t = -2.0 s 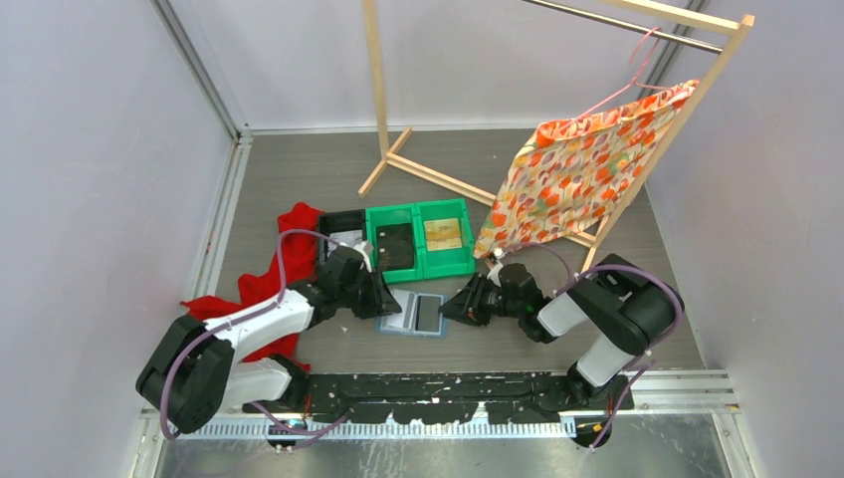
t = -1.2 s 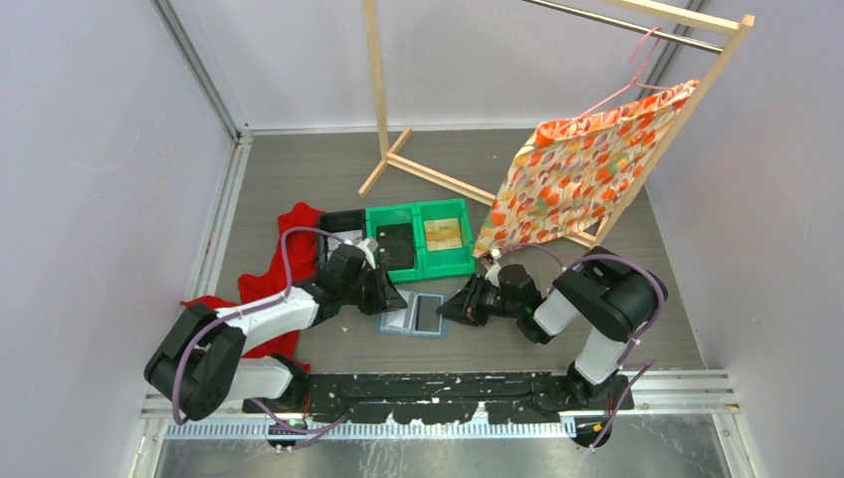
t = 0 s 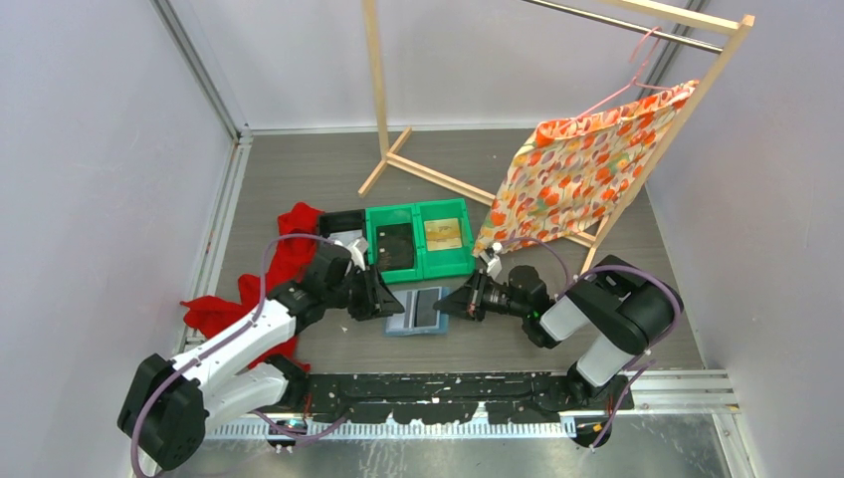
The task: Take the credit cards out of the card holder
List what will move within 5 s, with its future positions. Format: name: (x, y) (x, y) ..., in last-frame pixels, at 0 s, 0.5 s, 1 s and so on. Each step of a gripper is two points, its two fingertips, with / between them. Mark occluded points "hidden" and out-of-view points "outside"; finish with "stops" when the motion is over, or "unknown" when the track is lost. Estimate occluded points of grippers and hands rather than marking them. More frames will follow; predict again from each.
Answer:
black credit card: (426, 308) (426, 308) (426, 308) (425, 306) (424, 302) (423, 300) (422, 298) (421, 297) (417, 299) (410, 308) (407, 311)
robot's left gripper: (393, 312)/(402, 308) (404, 311)/(413, 306) (409, 315)/(414, 310) (412, 307)/(416, 302) (411, 305)/(415, 300) (412, 306)/(416, 301) (410, 303)/(412, 301) (408, 301)/(408, 299) (406, 300)/(406, 299) (398, 312)/(398, 312) (395, 314)/(395, 314)

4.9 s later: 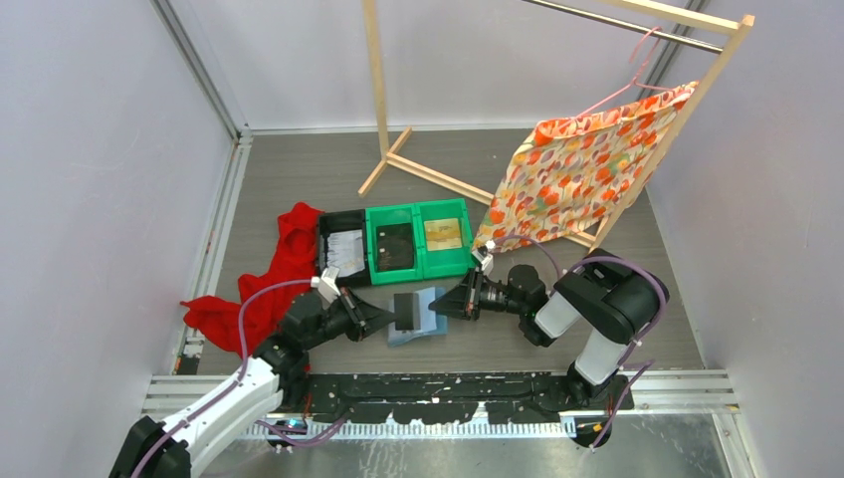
black credit card: (407, 312) (404, 307) (397, 287) (388, 252) (394, 248) (396, 247) hidden hidden hidden (396, 247) (396, 247)
robot's left gripper: (395, 314)/(395, 314) (393, 314)/(393, 313) (389, 289)/(390, 289) (386, 253)/(386, 253) (381, 232)/(382, 233) (381, 229)/(381, 229) (386, 239)/(387, 239) (390, 245)/(390, 246) (388, 248)/(390, 255) (386, 229)/(394, 247) (372, 270)/(389, 273)
robot's right gripper: (429, 305)/(429, 306) (430, 307)/(430, 308) (432, 315)/(433, 317) (435, 315)/(441, 321) (441, 316)/(448, 322) (443, 320)/(451, 326) (444, 320)/(451, 326) (445, 322)/(453, 328) (447, 321)/(454, 327) (450, 317)/(458, 322) (463, 301)/(477, 302)

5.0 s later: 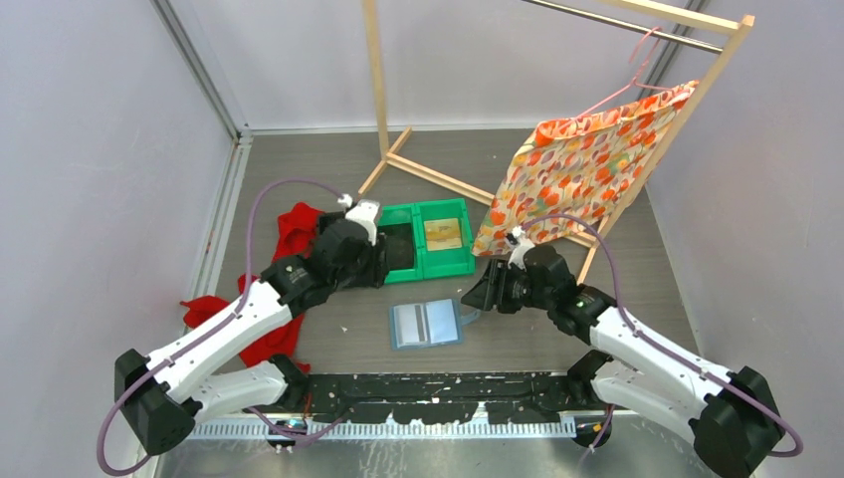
blue card holder: (426, 324) (426, 324) (431, 324) (436, 325) (437, 325) (437, 325) (437, 325) (438, 325) (439, 325) (444, 322) (450, 316)
robot's left gripper: (372, 264)/(389, 268) (390, 315)/(406, 313) (403, 318)/(419, 316) (416, 317)/(432, 315) (427, 313)/(443, 311) (401, 318)/(415, 313) (372, 315)/(384, 309) (369, 321)/(380, 315) (371, 322)/(382, 317) stops
robot's right gripper: (463, 300)/(477, 301) (461, 311)/(477, 312) (461, 309)/(477, 310) (461, 308)/(477, 309) (464, 309)/(480, 311) (444, 326)/(453, 325) (410, 326)/(428, 319) (414, 329)/(435, 321) (413, 330)/(431, 324) (425, 327)/(431, 325) (441, 323)/(445, 322)

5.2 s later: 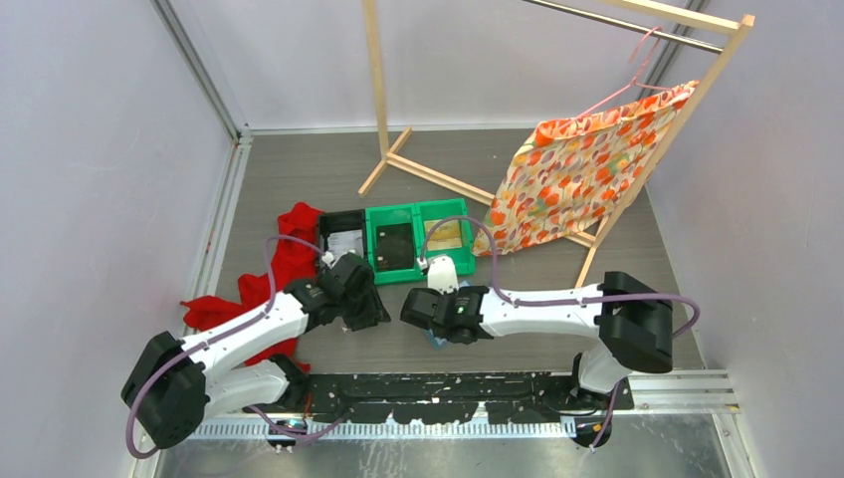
robot's left gripper: (378, 322)/(388, 317) (383, 318)/(393, 314) (415, 313)/(427, 311) (446, 304)/(457, 302) (446, 313)/(457, 312) (425, 329)/(436, 329) (415, 321)/(426, 322) (414, 322)/(424, 322) (417, 319)/(428, 320) (433, 308)/(443, 306) (433, 315)/(442, 313)
robot's right gripper: (443, 318)/(448, 317) (462, 295)/(466, 295) (481, 284)/(488, 283) (488, 287)/(499, 287) (494, 294)/(505, 294) (489, 292)/(502, 292) (470, 291)/(493, 288) (476, 292)/(482, 292) (478, 309)/(488, 309) (460, 303)/(468, 303) (455, 307)/(464, 309)

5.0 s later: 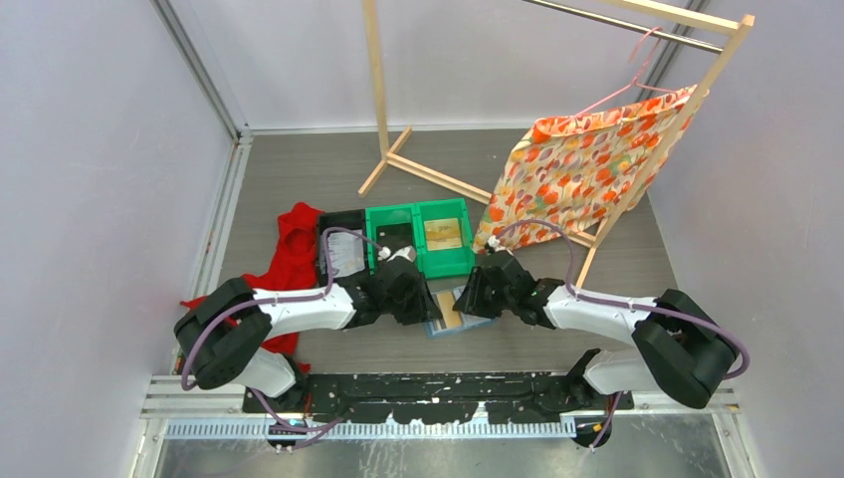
robot's left gripper: (432, 316)/(440, 314) (427, 319)/(435, 316) (427, 318)/(432, 316) (429, 318)/(431, 318) (430, 318)/(430, 318) (430, 318)/(430, 318) (419, 307)/(424, 306) (425, 313)/(434, 310) stops

